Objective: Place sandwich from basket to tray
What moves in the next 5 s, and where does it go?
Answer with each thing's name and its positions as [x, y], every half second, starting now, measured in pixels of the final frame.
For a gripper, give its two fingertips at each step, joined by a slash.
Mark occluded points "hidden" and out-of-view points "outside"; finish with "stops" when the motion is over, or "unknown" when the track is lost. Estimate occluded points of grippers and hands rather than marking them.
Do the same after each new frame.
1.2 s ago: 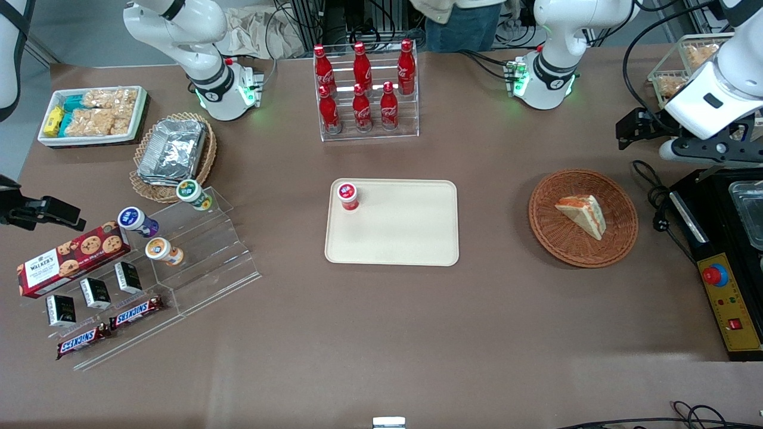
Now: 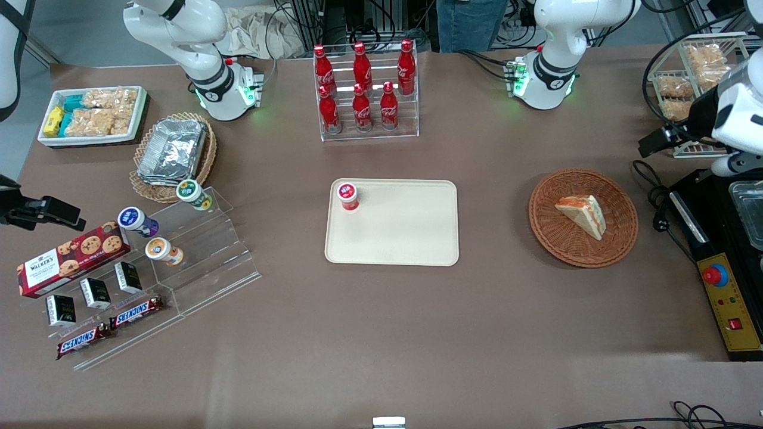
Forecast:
wrapped triangular sandwich: [583, 216] [583, 216] [583, 216] [583, 216] [583, 216] [584, 216] [569, 213] [527, 203] [486, 193] [445, 202] [440, 213]
gripper: [642, 154]/[687, 140] [638, 173]/[670, 147] [610, 198]/[633, 171] [589, 214]/[610, 188] [575, 219]/[595, 196] [573, 218]/[589, 200] [587, 206]/[596, 198] [585, 173]/[593, 170] [497, 158]/[506, 158] [434, 182]/[441, 183] [437, 191]/[443, 192]

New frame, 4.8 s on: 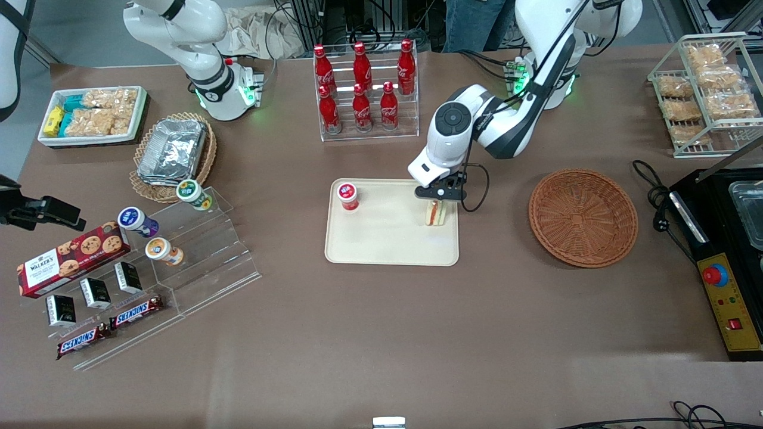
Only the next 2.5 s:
gripper: [434, 189]/[441, 189] [441, 195]/[448, 196] [436, 198]/[451, 199] [428, 191]/[462, 188] [481, 188]/[523, 187] [574, 161]/[622, 160]

